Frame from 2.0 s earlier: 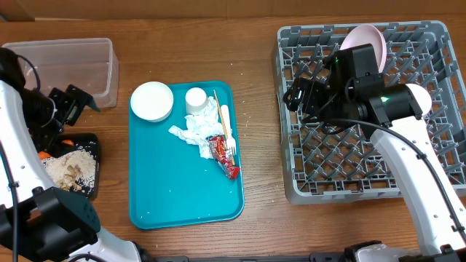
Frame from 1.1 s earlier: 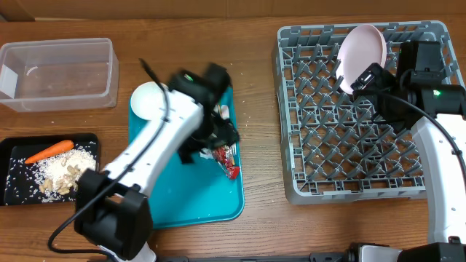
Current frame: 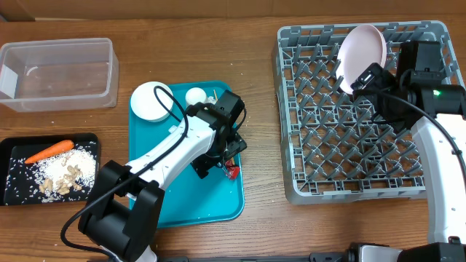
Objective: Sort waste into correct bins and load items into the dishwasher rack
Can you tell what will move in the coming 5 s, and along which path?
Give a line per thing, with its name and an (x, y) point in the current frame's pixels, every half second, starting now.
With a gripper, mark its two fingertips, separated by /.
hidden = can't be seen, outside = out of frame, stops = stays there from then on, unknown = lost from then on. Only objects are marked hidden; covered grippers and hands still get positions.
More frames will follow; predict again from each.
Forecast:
red snack wrapper: (224, 157) (224, 157) (224, 157) (222, 160) (220, 159) (163, 107) (67, 65) (74, 81) (80, 87) hidden (80, 87)
robot's left gripper: (207, 171)/(235, 151) (207, 173)/(228, 157) (208, 171)/(223, 161) (215, 168)/(215, 168) (211, 167)/(211, 167) (156, 112)/(156, 112) (62, 74)/(62, 74) (58, 87)/(63, 60) (65, 93)/(77, 59) (152, 135)/(178, 117) (180, 148)/(201, 129)

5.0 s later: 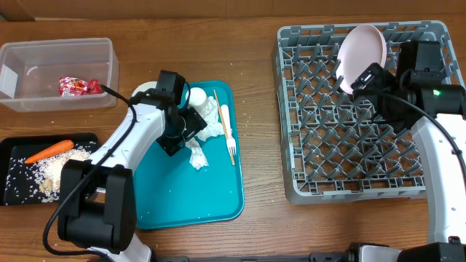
crumpled white napkin: (199, 133) (199, 133) (196, 133) (193, 133) (158, 118) (115, 100) (78, 86) (70, 88) (61, 90) stops
robot's left gripper: (180, 148)/(201, 129) (183, 147)/(199, 132) (189, 148)/(190, 148) (184, 133)/(185, 133) (161, 106)/(161, 106) (79, 66)/(79, 66) (59, 88)/(59, 87) (46, 99)/(49, 64) (23, 62)/(30, 23) (122, 86)/(155, 73) (138, 91)/(168, 99)

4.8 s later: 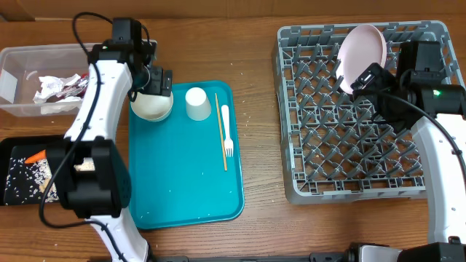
white bowl: (152, 102) (152, 102) (152, 102) (152, 102) (152, 102) (155, 105) (169, 120) (187, 137) (194, 145) stops
robot's left gripper: (134, 85)/(167, 87) (146, 93)/(175, 103) (149, 99)/(175, 111) (152, 108)/(173, 118) (155, 112)/(168, 118) (166, 117)/(171, 120) (170, 132)/(171, 132) (198, 144)/(203, 144) (189, 142)/(221, 141) (119, 86)/(157, 72) (34, 136)/(61, 99)

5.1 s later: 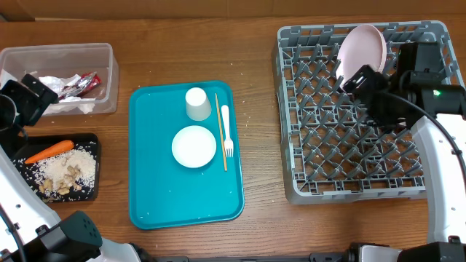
white bowl: (194, 146) (194, 146) (194, 146) (194, 146) (194, 146) (194, 146) (195, 149) (195, 150) (194, 149) hidden (299, 74)
robot's left gripper: (30, 139)/(56, 101) (25, 145)/(46, 104) (22, 149)/(41, 107) stops
robot's right gripper: (342, 85)/(368, 112) (238, 120)/(273, 119) (183, 171)/(210, 150) (172, 168)/(192, 147) (175, 181)/(192, 161) (179, 176)/(192, 162) (185, 176)/(192, 167) (183, 172)/(188, 166) (185, 167)/(185, 166) (189, 139)/(190, 139) (289, 65)/(289, 65)

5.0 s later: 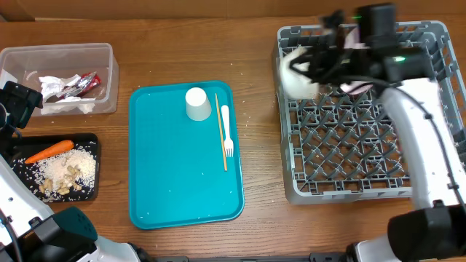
white bowl: (299, 74) (319, 98) (312, 112) (324, 112) (331, 118) (338, 126) stops
robot's right gripper: (289, 65)/(289, 65) (324, 86)/(324, 86) (315, 106)/(315, 106) (335, 100)/(335, 100) (342, 99)/(342, 100) (371, 100)/(373, 103) (360, 104)/(364, 107) (342, 110)/(343, 111) (342, 118)/(342, 118) (355, 119)/(355, 119) (302, 96)/(331, 106)

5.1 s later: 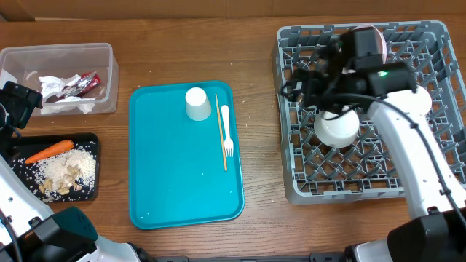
white cup: (197, 103) (197, 103) (197, 103) (197, 103) (197, 103) (197, 103) (198, 99) (226, 73) (356, 44) (441, 70) (455, 100)
robot's right gripper: (283, 92)/(314, 100) (201, 93)/(234, 83) (187, 98)/(217, 84) (184, 106)/(212, 92) (183, 107)/(211, 93) (184, 106)/(208, 93) (187, 102)/(205, 93) (208, 70)/(229, 63) (381, 26)/(404, 35) (454, 52)/outside (465, 82)/outside

